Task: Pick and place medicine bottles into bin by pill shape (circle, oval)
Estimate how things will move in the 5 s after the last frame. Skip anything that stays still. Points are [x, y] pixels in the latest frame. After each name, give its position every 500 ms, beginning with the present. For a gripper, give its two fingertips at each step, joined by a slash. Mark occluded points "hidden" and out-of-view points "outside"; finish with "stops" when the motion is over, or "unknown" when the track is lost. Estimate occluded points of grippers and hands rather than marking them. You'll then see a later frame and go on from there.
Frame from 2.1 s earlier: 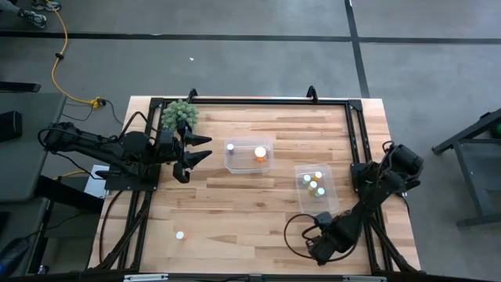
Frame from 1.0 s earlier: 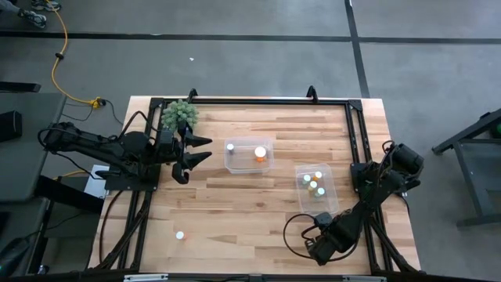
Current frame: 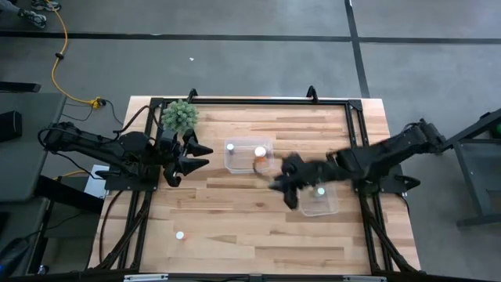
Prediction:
yellow bottle with white cap: [271, 183] [271, 177] [272, 171] [272, 166] hidden hidden hidden hidden hidden [312, 193] [312, 193]
robot's left gripper: [213, 151]/[209, 161] [217, 151]/[217, 161] [220, 151]/[220, 162] [220, 148]/[220, 158] [220, 148]/[220, 158] [219, 146]/[220, 156] [219, 145]/[220, 155] [219, 144]/[220, 154] [218, 149]/[218, 160] [212, 147]/[211, 157] [213, 149]/[212, 159]
robot's right gripper: [271, 189]/[272, 184] [256, 160]/[256, 155] [256, 161]/[256, 155] [283, 176]/[283, 171] [319, 201]/[320, 196] [314, 198]/[316, 194] [313, 197]/[316, 192] [311, 198]/[317, 190] [298, 192]/[302, 183] [248, 161]/[249, 151] [246, 169]/[245, 156]

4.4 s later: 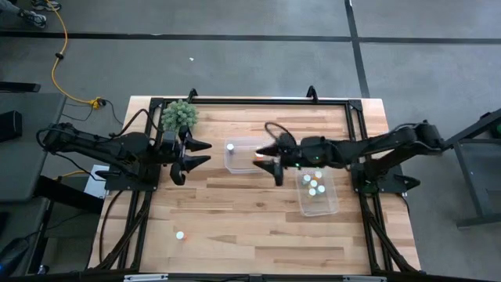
robot's left gripper: [212, 147]/[211, 157] [213, 149]/[212, 159] [213, 146]/[213, 157] [215, 148]/[215, 162] [199, 193]/[194, 209] [182, 227]/[177, 243] [181, 232]/[177, 247] [184, 227]/[180, 242] [183, 226]/[179, 241] [181, 229]/[178, 241] [181, 231]/[179, 241]
robot's right gripper: [254, 163]/[256, 153] [246, 169]/[245, 156] [246, 169]/[246, 157] [246, 171]/[246, 158] stops

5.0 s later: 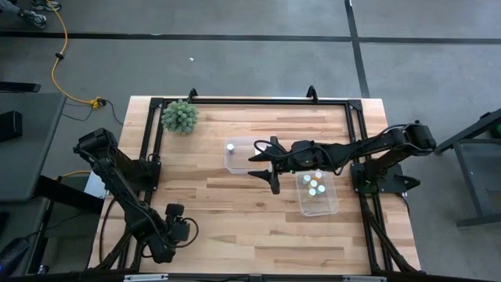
pink bottle with white cap: hidden hidden hidden hidden [227, 165] [242, 171] [247, 173] [249, 173] [248, 171] stops
robot's left gripper: [181, 231]/[179, 241] [182, 231]/[180, 239] [183, 229]/[182, 235] [205, 193]/[204, 199] [225, 160]/[225, 167] [240, 168]/[240, 175] [247, 168]/[247, 175] [247, 169]/[247, 175] [245, 164]/[245, 171] stops
robot's right gripper: [248, 173]/[249, 161] [248, 173]/[249, 161] [249, 171]/[249, 159] [256, 161]/[257, 148] [258, 167]/[258, 155] [253, 179]/[253, 168] [250, 181]/[250, 168] [248, 181]/[248, 169] [248, 180]/[248, 170] [248, 176]/[248, 168] [248, 174]/[248, 169]

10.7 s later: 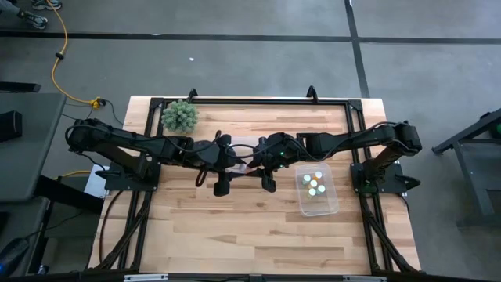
pink bottle with white cap: [247, 169] [247, 167] [237, 158] [232, 152] [232, 151] [232, 152] [232, 153] [232, 153] [232, 153] [235, 158] [238, 171]
robot's left gripper: [246, 165]/[245, 175] [234, 158]/[234, 170] [215, 145]/[216, 155] [220, 149]/[221, 159] [227, 153]/[228, 164] [233, 154]/[234, 165] [236, 154]/[238, 164] [237, 156]/[237, 161] [237, 157]/[237, 162] [237, 162]/[237, 167] [237, 176]/[238, 180]
robot's right gripper: [246, 174]/[246, 168] [246, 173]/[246, 167] [236, 167]/[236, 161] [230, 159]/[230, 153] [229, 157]/[229, 151] [229, 159]/[229, 154] [230, 160]/[229, 155] [230, 161]/[229, 156] [231, 161]/[230, 153] [239, 157]/[239, 145] [248, 175]/[246, 163]

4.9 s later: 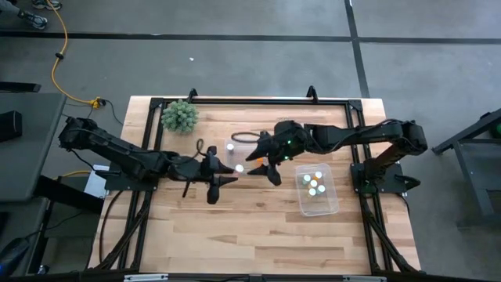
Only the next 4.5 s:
pink bottle with white cap: [238, 171] [240, 174] [242, 176] [242, 177] [243, 175] [243, 174] [243, 174] [250, 170] [284, 176] hidden
robot's left gripper: [237, 173]/[237, 178] [240, 179]/[240, 184] [240, 179]/[240, 184] [240, 179]/[240, 184] [241, 176]/[241, 181] [241, 177]/[241, 181] [241, 176]/[241, 181] [238, 170]/[239, 180] [219, 146]/[221, 157] [215, 140]/[219, 151]
robot's right gripper: [248, 173]/[247, 161] [247, 178]/[246, 166] [247, 180]/[245, 168] [247, 181]/[246, 169] [245, 180]/[244, 168] [243, 178]/[243, 170] [243, 177]/[243, 172] [248, 174]/[247, 169] [289, 182]/[289, 177] [319, 203]/[320, 198]

